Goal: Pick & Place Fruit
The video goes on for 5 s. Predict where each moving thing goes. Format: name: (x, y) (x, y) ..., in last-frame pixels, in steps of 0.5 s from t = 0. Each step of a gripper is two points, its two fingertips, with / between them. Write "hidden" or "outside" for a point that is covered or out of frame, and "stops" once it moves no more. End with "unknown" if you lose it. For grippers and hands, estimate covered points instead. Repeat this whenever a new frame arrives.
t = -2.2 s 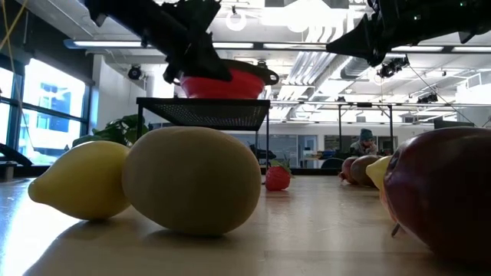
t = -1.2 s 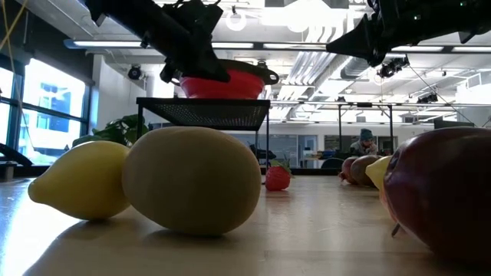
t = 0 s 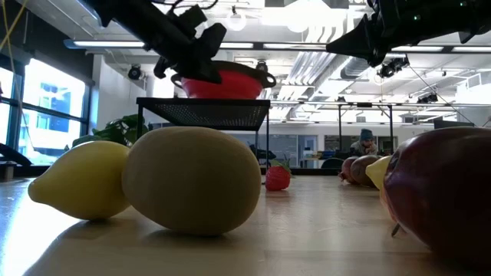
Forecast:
robot's left gripper: (222, 82)/(222, 82) (221, 90)/(221, 90) (223, 95)/(223, 95) (238, 74)/(238, 74) (226, 34)/(226, 34) (192, 31)/(192, 31) (179, 54)/(179, 54) (178, 59)/(178, 59) (165, 34)/(165, 34) (163, 39)/(163, 39) (162, 41)/(162, 41)
robot's right gripper: (325, 48)/(325, 48) (325, 49)/(325, 49) (325, 49)/(325, 49) (326, 51)/(326, 51) (327, 57)/(327, 57) (330, 65)/(330, 65) (333, 53)/(333, 53) (321, 67)/(321, 67) (335, 87)/(335, 87) (354, 101)/(354, 101) (359, 93)/(359, 94)

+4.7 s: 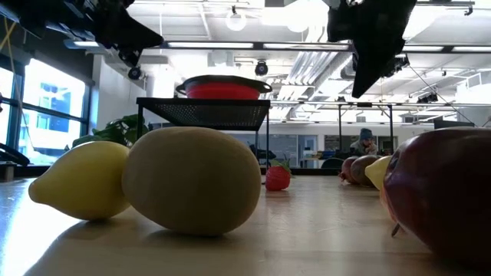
robot's left gripper: (163, 40)/(163, 40) (161, 44)/(161, 44) (161, 44)/(161, 44) (161, 44)/(161, 44) (161, 44)/(161, 44) (161, 50)/(161, 50) stops
robot's right gripper: (354, 97)/(354, 97) (362, 87)/(362, 95) (347, 66)/(344, 90) (359, 105)/(353, 119) (387, 162)/(373, 163) (404, 185)/(387, 181) (391, 183)/(377, 181) (386, 182)/(376, 180) (385, 182)/(377, 180) (387, 181)/(379, 181) (379, 180)/(377, 180)

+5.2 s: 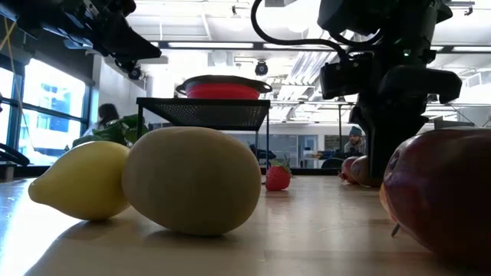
yellow lemon: hidden hidden hidden hidden (391, 173) (390, 173) (389, 173) (385, 173) (388, 173) (389, 173) (379, 157)
robot's left gripper: (160, 53)/(160, 53) (160, 53)/(160, 53) (160, 53)/(160, 53) (160, 54)/(160, 54) (152, 69)/(152, 69) (153, 71)/(153, 71) stops
robot's right gripper: (373, 179)/(371, 179) (383, 162)/(365, 161) (405, 129)/(414, 137) (372, 129)/(406, 138) (380, 154)/(415, 159) (382, 140)/(391, 145) (389, 156)/(387, 157) (393, 180)/(391, 179) (384, 189)/(384, 187) (384, 189)/(384, 187) (376, 175)/(377, 177)

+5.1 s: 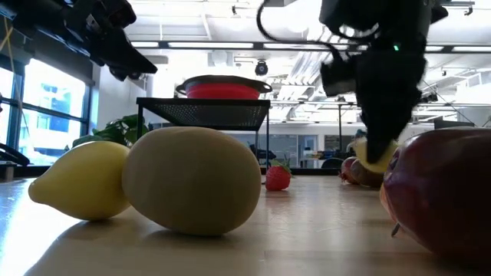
yellow lemon: (376, 153) (310, 69) (265, 27) (261, 18) (245, 33) (230, 60) hidden hidden hidden hidden hidden
robot's left gripper: (157, 69)/(157, 69) (164, 56)/(164, 56) (164, 56)/(164, 56) (164, 56)/(164, 56) (165, 59)/(165, 59) stops
robot's right gripper: (366, 161)/(368, 165) (291, 63)/(297, 77) (253, 20)/(260, 29) (253, 10)/(261, 17) (236, 26)/(243, 31) (219, 59)/(227, 62) (219, 85)/(226, 87) (216, 75)/(227, 76) (238, 49)/(242, 50) (266, 59)/(266, 59) (298, 59)/(298, 59)

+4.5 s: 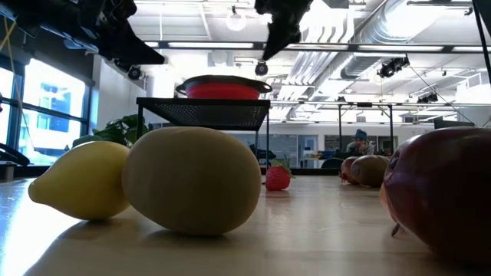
robot's left gripper: (165, 60)/(165, 60) (165, 60)/(165, 60) (165, 60)/(165, 60) (165, 60)/(165, 60) (165, 60)/(165, 60) (165, 60)/(165, 60) (165, 60)/(165, 60) (161, 68)/(161, 68) (156, 77)/(156, 77) stops
robot's right gripper: (266, 59)/(266, 59) (298, 59)/(298, 59) (339, 75)/(340, 75) (365, 93)/(366, 93) (434, 87)/(434, 87) outside outside outside outside outside outside

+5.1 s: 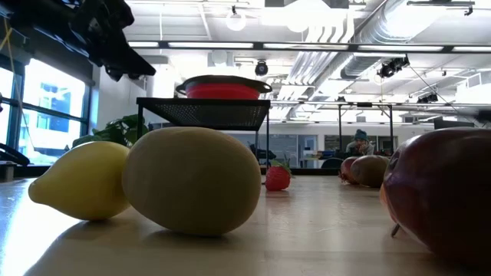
black-handled knife: (483, 117) (394, 60) (307, 21) (251, 44) (225, 65) (217, 79) (218, 82) (219, 89) (219, 97) hidden hidden
robot's left gripper: (155, 71)/(155, 71) (152, 57)/(152, 57) (150, 55)/(150, 55) (146, 46)/(146, 46) (141, 44)/(141, 44) (140, 45)/(140, 45) (141, 44)/(141, 44) (140, 45)/(140, 45) (138, 49)/(138, 49) stops
robot's right gripper: outside (445, 74)/(445, 79) (326, 28)/(327, 32) (282, 69)/(282, 70) (255, 87)/(256, 87) (255, 97)/(254, 96) (249, 94)/(249, 93) (256, 103)/(256, 103) (257, 107)/(256, 106) (258, 94)/(254, 91) (271, 59)/(271, 59)

